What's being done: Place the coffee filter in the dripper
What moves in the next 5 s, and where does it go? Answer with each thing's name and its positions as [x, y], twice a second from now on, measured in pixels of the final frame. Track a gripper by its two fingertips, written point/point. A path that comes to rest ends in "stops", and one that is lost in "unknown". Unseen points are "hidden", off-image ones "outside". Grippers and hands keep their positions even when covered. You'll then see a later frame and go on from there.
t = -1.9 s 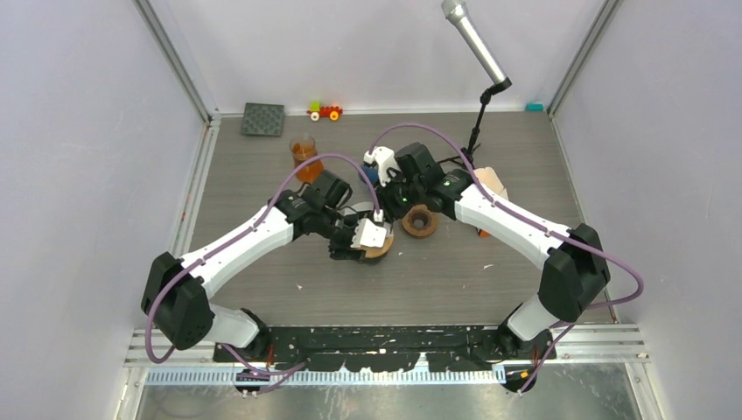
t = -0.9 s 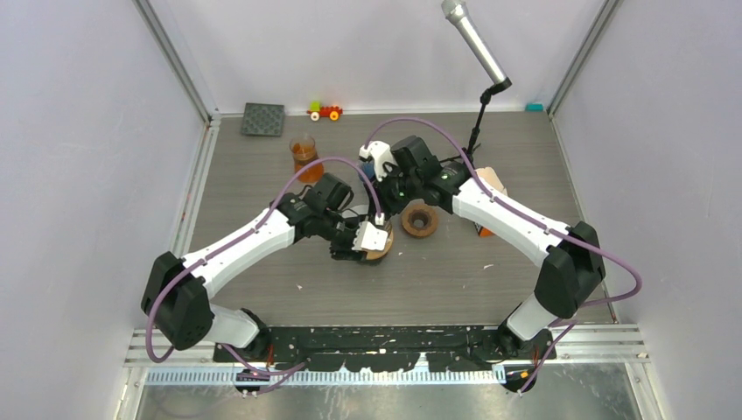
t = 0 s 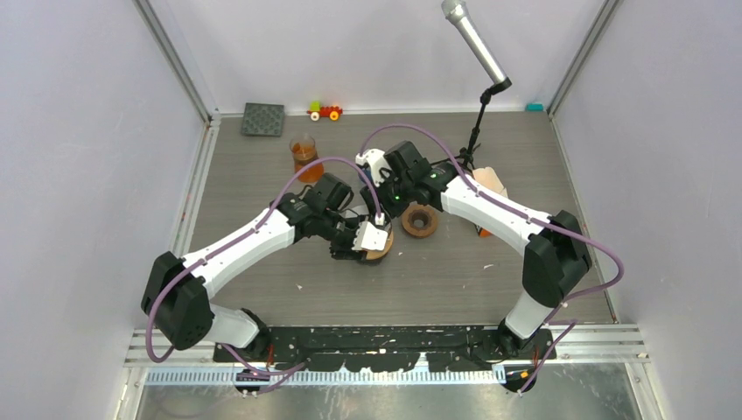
robot's left gripper: [369, 241]/[364, 260] [369, 245]/[364, 260] [369, 245]/[365, 260] [369, 245]/[364, 262] [372, 234]/[365, 260] [362, 218]/[360, 252] [337, 185]/[353, 212] [326, 174]/[349, 192] [318, 175]/[343, 192] stops
robot's right gripper: [372, 221]/[384, 208] [372, 220]/[384, 208] [374, 224]/[385, 212] [375, 224]/[386, 212] [371, 218]/[384, 204] [373, 211]/[386, 196] [388, 205]/[402, 191] [399, 214]/[413, 199] [377, 227]/[396, 210] stops

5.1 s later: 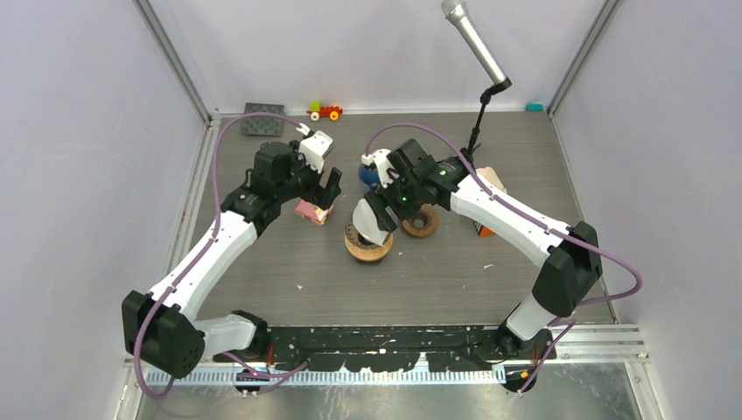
amber glass carafe: [306, 159] [306, 159] [306, 159] [306, 159] [306, 159] [306, 159] [306, 159] [306, 159] [304, 160] [298, 164] [294, 182]
robot's left gripper: [314, 171]/[340, 189] [312, 171]/[338, 189] [304, 169]/[332, 186] [304, 169]/[332, 187] [304, 169]/[332, 187] [290, 164]/[319, 176] [296, 146]/[319, 155] [307, 142]/[322, 149] [312, 149]/[318, 152] [314, 152]/[315, 153] [295, 169]/[296, 170]
robot's right gripper: [381, 227]/[400, 210] [375, 231]/[394, 214] [372, 234]/[390, 217] [373, 234]/[391, 215] [371, 229]/[389, 211] [371, 217]/[391, 197] [385, 201]/[407, 181] [397, 201]/[419, 183] [400, 199]/[422, 182] [401, 199]/[423, 183] [407, 196]/[429, 180]

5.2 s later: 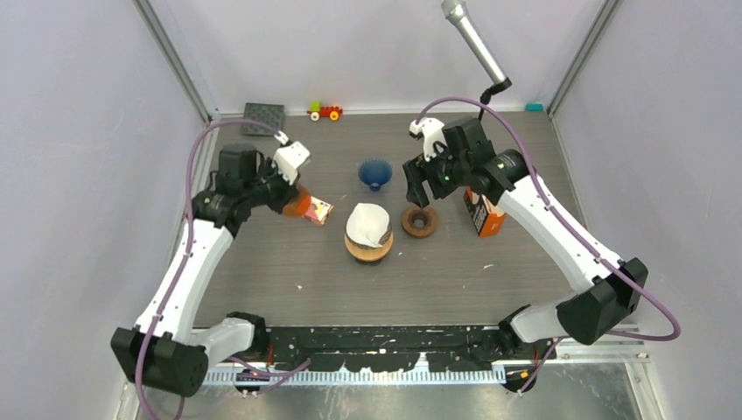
amber glass carafe: [292, 194] [311, 247] [311, 243] stops
dark wooden ring: [420, 220] [420, 220] [420, 220] [420, 220] [419, 216] [400, 191] [354, 185] [319, 208] [311, 218] [310, 223] [308, 224]
robot's left gripper: [296, 190]/[298, 191] [316, 244]/[316, 246] [316, 241]/[317, 243] [313, 233]/[319, 248] [310, 210]/[324, 235] [279, 177]/[310, 194] [226, 174]/[260, 169] [200, 176]/[234, 164] stops
robot's right gripper: [410, 197]/[432, 181] [426, 191]/[448, 180] [423, 209]/[443, 198] [421, 217]/[439, 208] [424, 221]/[433, 216] [415, 175]/[424, 170] [349, 175]/[358, 166] [322, 208]/[329, 199] [315, 212]/[322, 203] [313, 219]/[320, 210] [311, 221]/[319, 211]

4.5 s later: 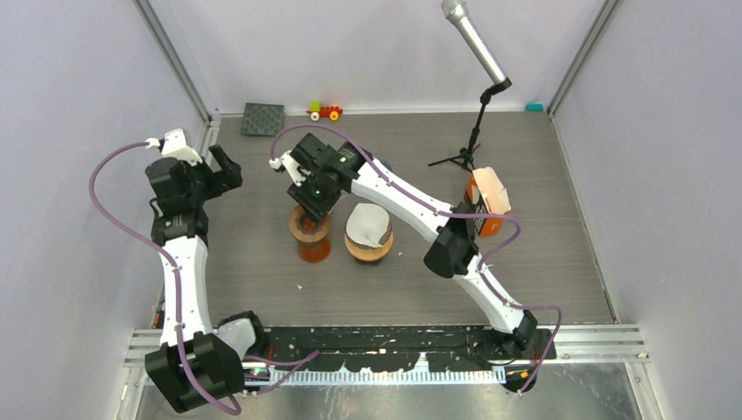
blue cone dripper: [374, 174] [374, 174] [374, 174] [374, 174] [374, 174] [374, 174] [374, 174] [374, 174] [375, 173] [374, 154] [362, 136]
robot's left gripper: [203, 177]/[237, 165] [203, 176]/[237, 164] [204, 175]/[237, 164] [206, 175]/[239, 164] [207, 175]/[240, 164] [211, 175]/[244, 165] [223, 172]/[254, 166] [235, 173]/[265, 170] [239, 172]/[269, 171] [239, 172]/[269, 171] [247, 168]/[276, 170]
robot's right gripper: [313, 220]/[320, 210] [311, 221]/[319, 211] [310, 223]/[319, 210] [307, 222]/[320, 206] [305, 219]/[318, 203] [305, 212]/[319, 195] [356, 143]/[376, 132] [383, 164]/[400, 158] [385, 175]/[392, 173] [387, 169]/[388, 169] [375, 131]/[376, 130]

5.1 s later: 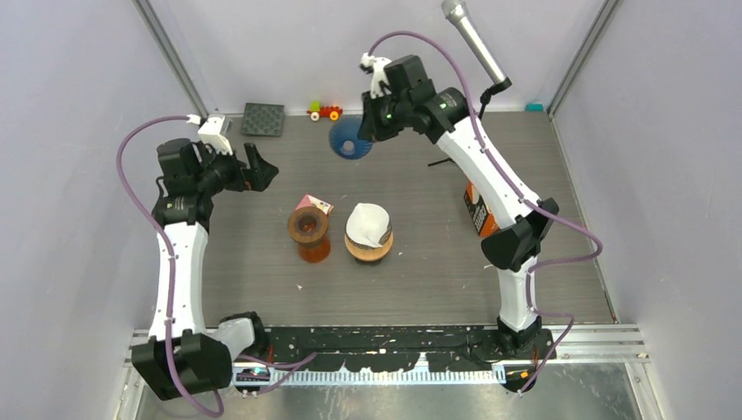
blue cone dripper: [350, 137] [322, 185] [307, 213] [307, 214] [307, 215] [306, 215] [306, 213] stops
robot's left gripper: [246, 164]/[276, 168] [241, 174]/[273, 178] [242, 183]/[273, 187] [256, 198]/[281, 201] [272, 204]/[292, 207] [285, 209]/[294, 209] [293, 208]/[294, 208] stops
robot's right gripper: [360, 137]/[361, 136] [320, 193]/[321, 193] [316, 208]/[317, 208] [316, 211]/[316, 210] [315, 212]/[316, 211] [315, 211]/[316, 210] stops

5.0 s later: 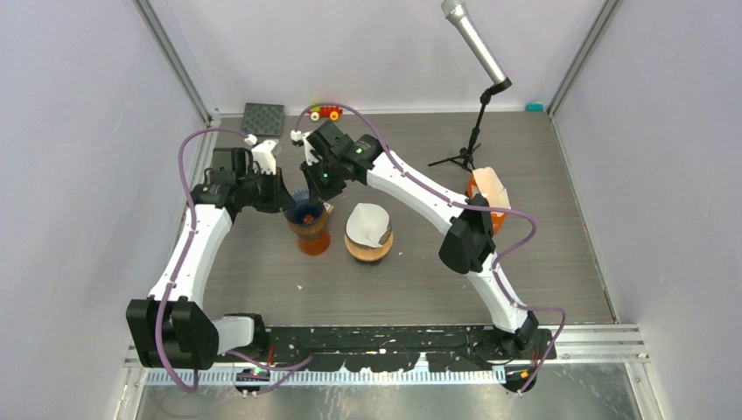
flat folded paper filter: hidden hidden hidden hidden hidden hidden hidden hidden [488, 192] [490, 168] [442, 158]
robot's left gripper: [294, 205]/[295, 205] [293, 203]/[294, 203] [291, 202]/[293, 203] [280, 195]/[293, 197] [274, 171]/[298, 175] [276, 169]/[300, 173] [275, 169]/[299, 173] [275, 169]/[299, 173] [275, 168]/[299, 174] [276, 165]/[300, 171] [298, 153]/[318, 165]
robot's right gripper: [313, 206]/[314, 206] [310, 206]/[322, 199] [320, 187]/[336, 178] [396, 157]/[415, 149] [487, 176]/[501, 173] [489, 189]/[499, 186] [481, 199]/[494, 195] [484, 203]/[488, 202] [490, 186]/[490, 186] [496, 171]/[496, 171] [465, 145]/[465, 145]

